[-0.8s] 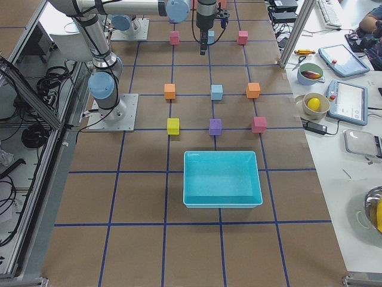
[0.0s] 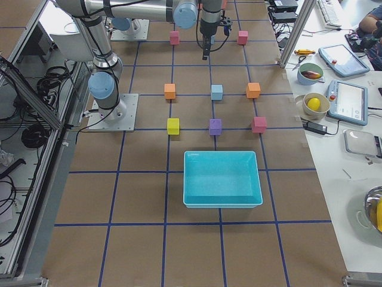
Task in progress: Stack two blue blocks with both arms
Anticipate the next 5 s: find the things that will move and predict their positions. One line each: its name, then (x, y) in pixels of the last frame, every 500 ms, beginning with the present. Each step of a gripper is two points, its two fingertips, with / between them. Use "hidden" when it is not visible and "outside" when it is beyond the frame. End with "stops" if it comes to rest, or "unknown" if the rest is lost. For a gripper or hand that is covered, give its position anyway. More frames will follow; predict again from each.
light blue block: (217, 92) (217, 92) (217, 92) (217, 92) (217, 91) (220, 80) (217, 74) (214, 68) (211, 63) stops
left gripper: (205, 60)/(205, 54) (216, 74)/(216, 69) (222, 86)/(223, 81) (219, 93)/(220, 86) (217, 97)/(218, 90) (221, 84)/(221, 78) (218, 78)/(218, 72) (215, 72)/(215, 66) (212, 66)/(212, 60) (214, 65)/(215, 59) (216, 63)/(216, 57)
right gripper: outside outside (211, 15)/(211, 10) (212, 25)/(212, 20) (212, 35)/(212, 29) (211, 39)/(211, 34) (212, 36)/(212, 31) (214, 32)/(214, 27) (215, 28)/(215, 24) (216, 33)/(216, 28) (216, 38)/(216, 33)

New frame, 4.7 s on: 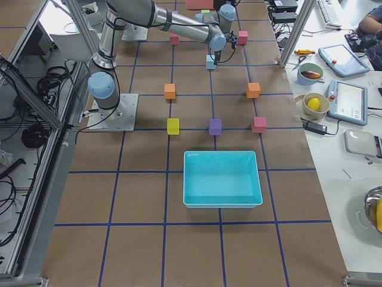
left gripper: (215, 64)/(216, 58) (216, 63)/(216, 57) (216, 61)/(217, 56) (215, 59)/(215, 54) (213, 56)/(213, 51) stops
right gripper: (216, 35)/(216, 30) (215, 41)/(215, 36) (214, 48)/(214, 43) (214, 52)/(214, 47) (215, 53)/(214, 48) (215, 55)/(215, 50) (215, 56)/(215, 50) (215, 56)/(215, 51) (215, 53)/(214, 47) (214, 46)/(214, 41) (213, 41)/(213, 35)

